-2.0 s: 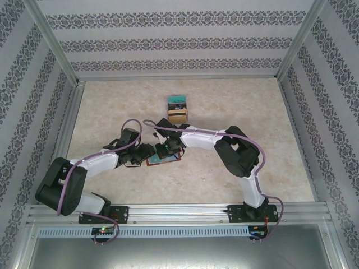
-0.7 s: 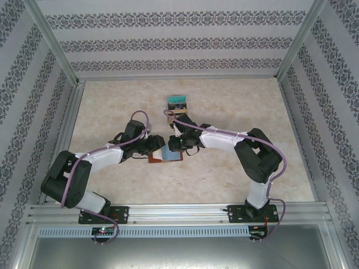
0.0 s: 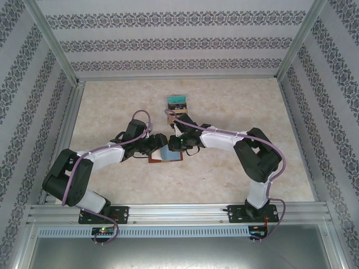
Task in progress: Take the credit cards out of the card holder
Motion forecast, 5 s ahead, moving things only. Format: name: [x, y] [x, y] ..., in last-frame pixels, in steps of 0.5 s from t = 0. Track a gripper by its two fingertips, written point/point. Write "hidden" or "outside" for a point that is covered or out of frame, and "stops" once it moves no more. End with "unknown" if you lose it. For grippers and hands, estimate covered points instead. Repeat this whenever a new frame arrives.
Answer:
robot's left gripper: [162, 146]/[169, 141] [158, 145]/[166, 140] [157, 146]/[165, 141] [154, 146]/[162, 141] [153, 145]/[161, 140] [153, 149]/[160, 145] [151, 150]/[159, 145] [151, 151]/[159, 147] [151, 152]/[158, 148] [153, 152]/[160, 148] [158, 149]/[164, 145]
robot's right gripper: [169, 149]/[171, 149] [167, 151]/[169, 151] [164, 152]/[165, 152] stops

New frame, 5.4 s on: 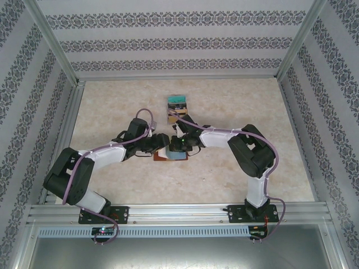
teal credit card: [168, 150] hidden [171, 149] [173, 148] [176, 149] [176, 149] [174, 150] [174, 150] [174, 150] [172, 150] [165, 149]
robot's left gripper: [166, 145]/[172, 141] [173, 144]/[179, 141] [171, 142]/[177, 138] [162, 143]/[169, 140] [162, 142]/[168, 139] [169, 148]/[174, 145] [171, 150]/[176, 147] [172, 150]/[174, 148] [170, 151]/[173, 149] [171, 150]/[172, 150] [164, 149]/[164, 149]
robot's right gripper: [169, 151]/[170, 151] [175, 146]/[177, 146] [176, 146]/[179, 147] [176, 145]/[179, 146] [182, 141]/[185, 142] [180, 148]/[181, 148] [178, 150]/[179, 150] stops

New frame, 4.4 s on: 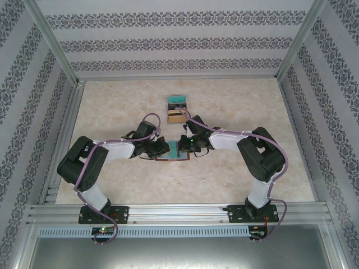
teal credit card: [174, 150] [166, 149] [159, 149] [168, 127] [178, 105] hidden hidden hidden hidden hidden hidden
robot's left gripper: [172, 150]/[172, 150] [166, 149]/[166, 149] [157, 147]/[157, 147] [157, 121]/[157, 121] [171, 101]/[171, 101] [177, 101]/[177, 101] [178, 97]/[178, 97] [179, 100]/[179, 100] [178, 100]/[178, 101] [177, 99]/[177, 99] [175, 90]/[177, 97]
robot's right gripper: [178, 150]/[179, 150] [178, 150]/[179, 150] [179, 147]/[181, 148] [188, 123]/[204, 125] [207, 120]/[224, 123] [214, 124]/[231, 127] [214, 126]/[231, 129] stops

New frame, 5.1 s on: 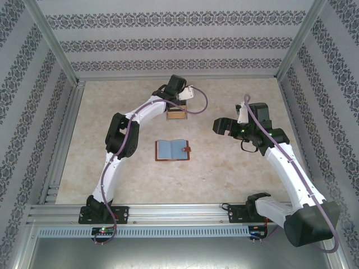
brown leather card holder: [172, 150] [172, 150] [172, 150] [172, 150] [172, 150] [164, 149] stops
robot's left gripper: [175, 89]/[177, 96] [174, 75]/[183, 87] [153, 90]/[172, 96] [144, 130]/[160, 127] [142, 138]/[157, 134] [140, 141]/[155, 135] [145, 145]/[152, 142] [150, 152]/[153, 151] [151, 153]/[154, 152] [146, 149]/[149, 148] [124, 136]/[141, 128]
robot's right gripper: [214, 127]/[230, 130] [215, 124]/[231, 130] [204, 129]/[216, 133] [180, 147]/[189, 148] [176, 153]/[185, 154] [164, 148]/[172, 149] [166, 150]/[175, 150] [167, 154]/[176, 155] [155, 146]/[163, 147] [154, 145]/[163, 146] [176, 130]/[191, 132]

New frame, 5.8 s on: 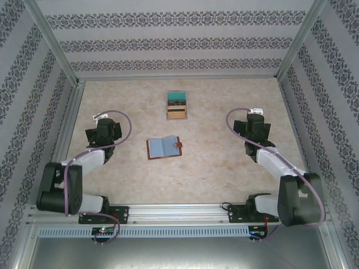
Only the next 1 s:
robot's left gripper: [95, 128]/[114, 124] [107, 128]/[125, 127] [109, 125]/[127, 125]
robot's right gripper: [238, 123]/[259, 125] [233, 126]/[251, 127] [231, 122]/[250, 121]

